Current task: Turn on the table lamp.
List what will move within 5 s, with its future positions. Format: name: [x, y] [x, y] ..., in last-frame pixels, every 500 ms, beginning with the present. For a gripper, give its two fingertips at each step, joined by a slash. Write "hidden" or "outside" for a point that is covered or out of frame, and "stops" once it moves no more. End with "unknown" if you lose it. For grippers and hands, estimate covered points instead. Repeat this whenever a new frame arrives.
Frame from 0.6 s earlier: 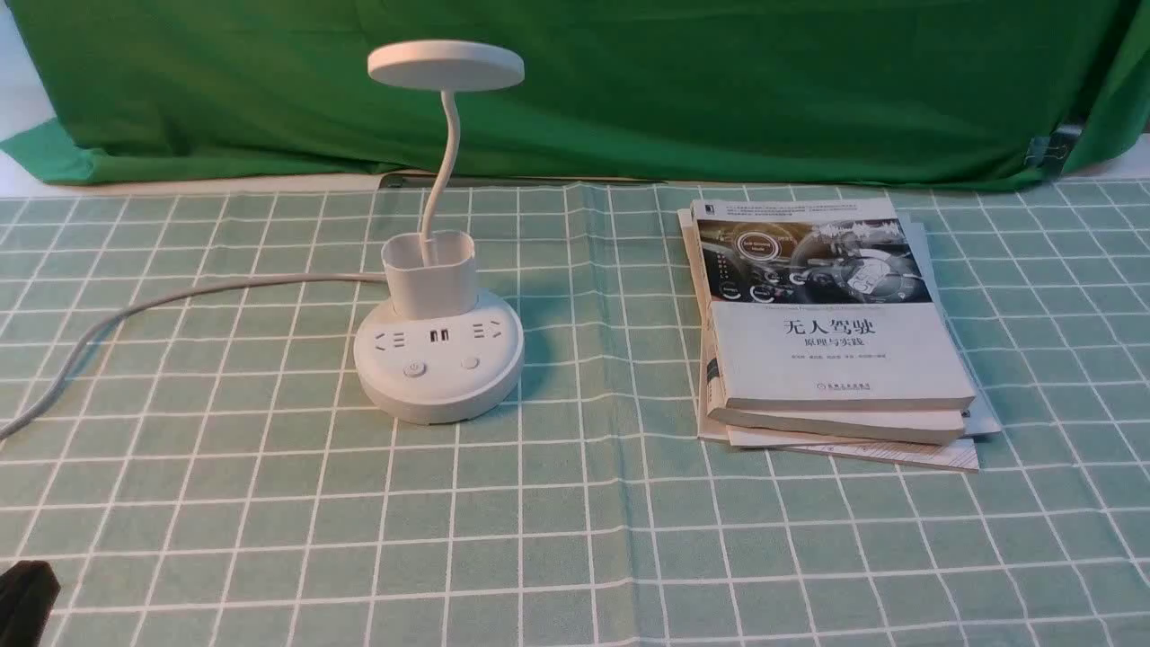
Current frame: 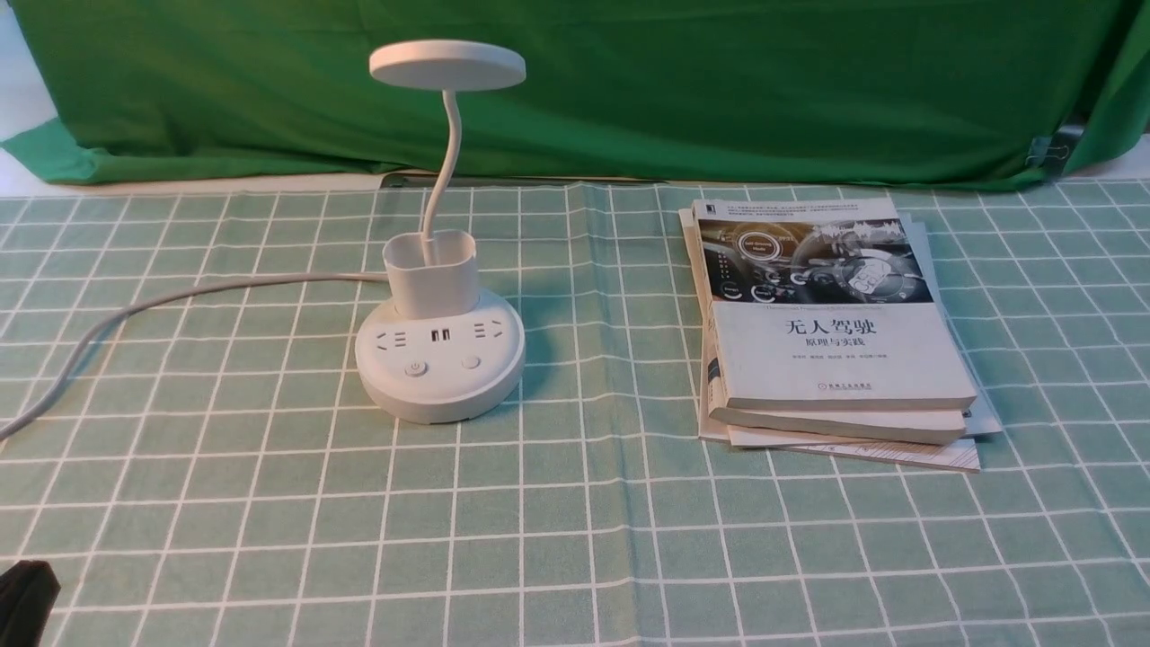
robot's left gripper: [53, 570]/[53, 570] [28, 534]/[29, 535] outside outside [415, 384]/[416, 384] [500, 347]/[501, 347] [502, 374]/[503, 374] [500, 364]/[501, 364] [428, 365]/[429, 365] [187, 262]/[187, 262] outside

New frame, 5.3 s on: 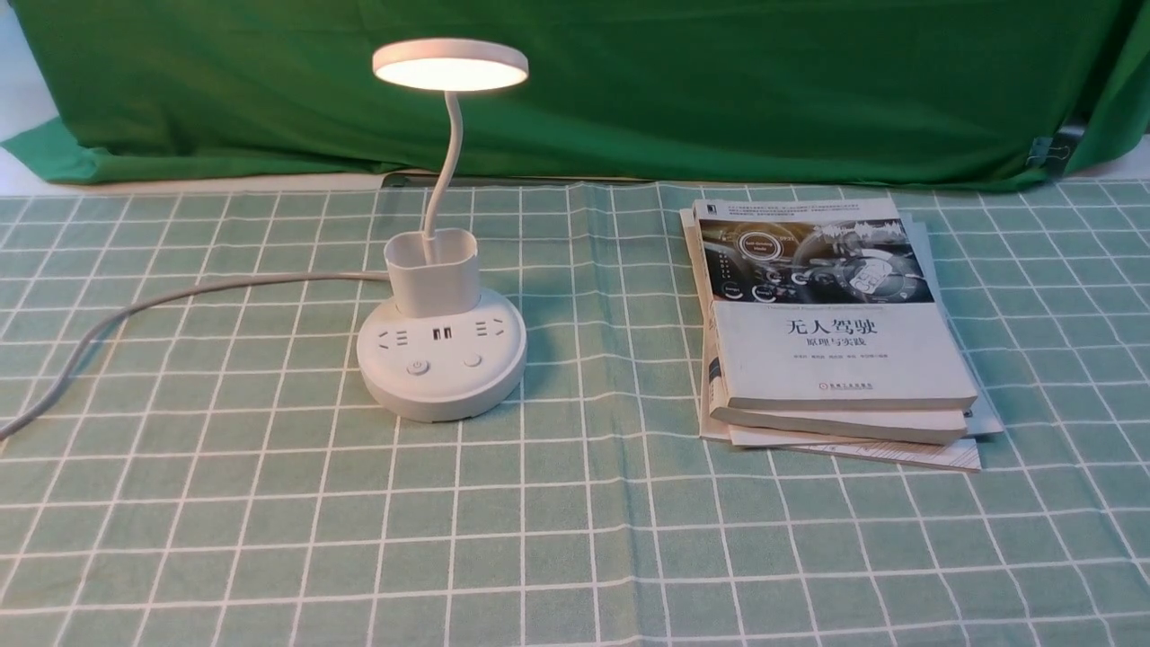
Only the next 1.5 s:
robot's left gripper: outside [7, 570]/[12, 570] [53, 574]/[63, 575] [52, 573]/[64, 575]

